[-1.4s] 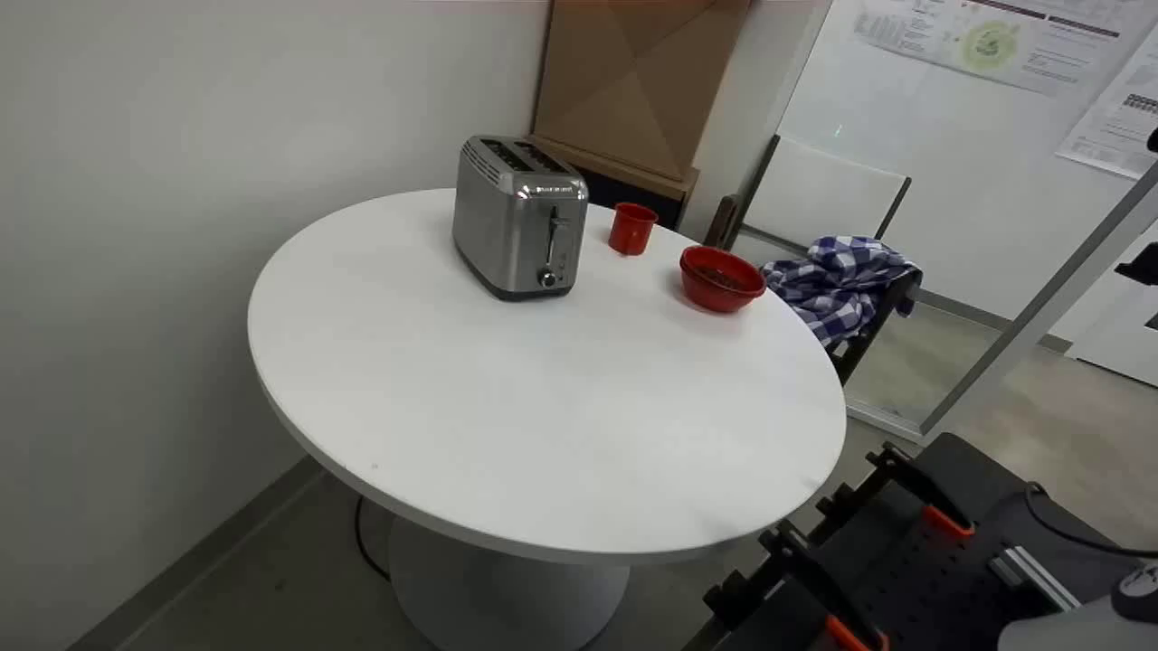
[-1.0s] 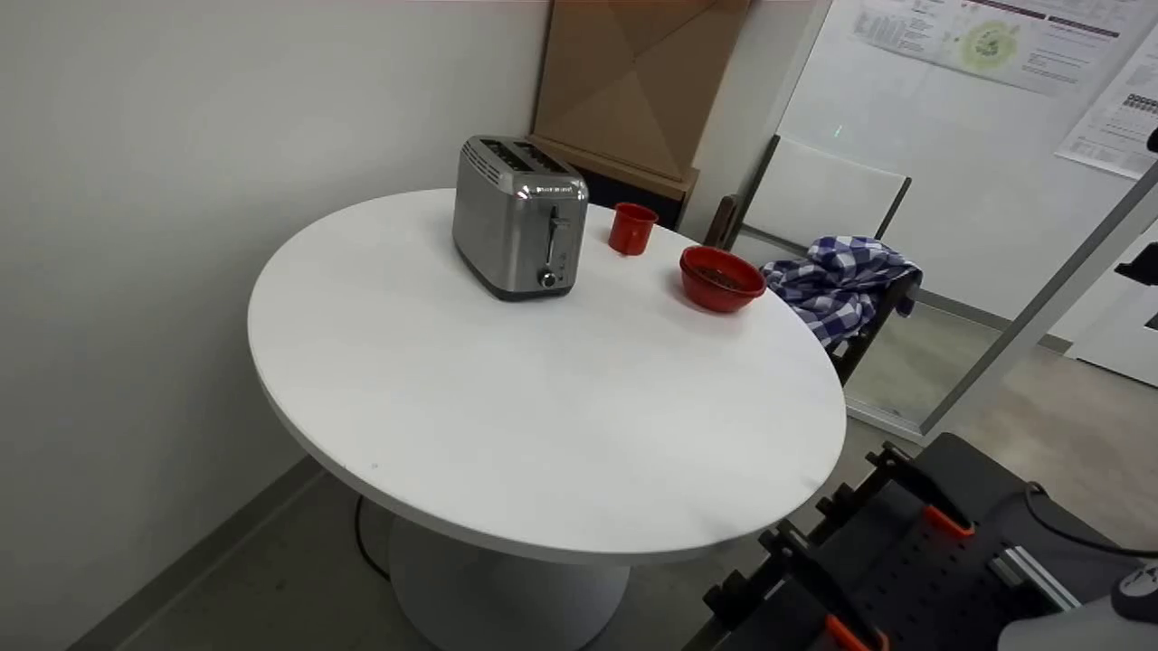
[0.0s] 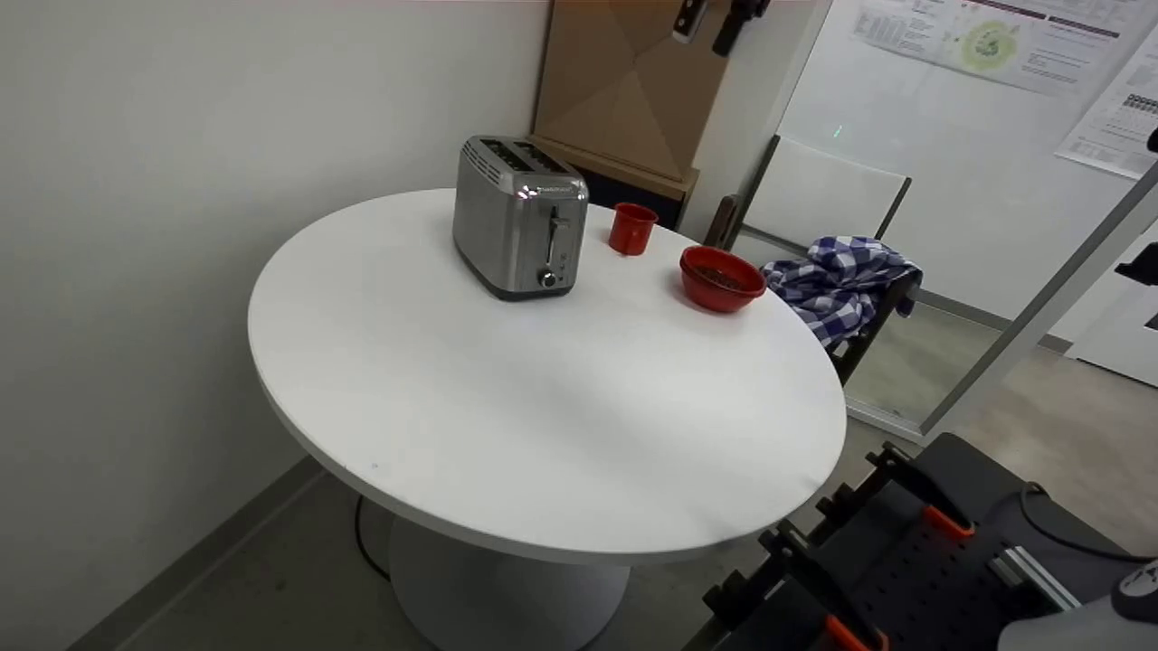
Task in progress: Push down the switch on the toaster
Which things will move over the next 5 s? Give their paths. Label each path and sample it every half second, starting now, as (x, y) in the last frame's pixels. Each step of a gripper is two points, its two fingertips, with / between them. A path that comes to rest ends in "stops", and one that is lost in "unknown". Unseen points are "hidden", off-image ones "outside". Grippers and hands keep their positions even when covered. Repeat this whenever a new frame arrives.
silver toaster lever: (561, 221) (561, 221) (561, 221) (561, 221) (561, 221) (558, 232) (554, 260) stops
gripper: (719, 55)/(682, 44) (641, 113)/(628, 115) (605, 165)/(604, 165) (578, 181)/(577, 181) (567, 208)/(566, 208) (557, 226)/(556, 227) (560, 255)/(559, 255) (560, 258)/(560, 259) (573, 256)/(554, 261) (629, 232)/(587, 232) (710, 173)/(671, 167)

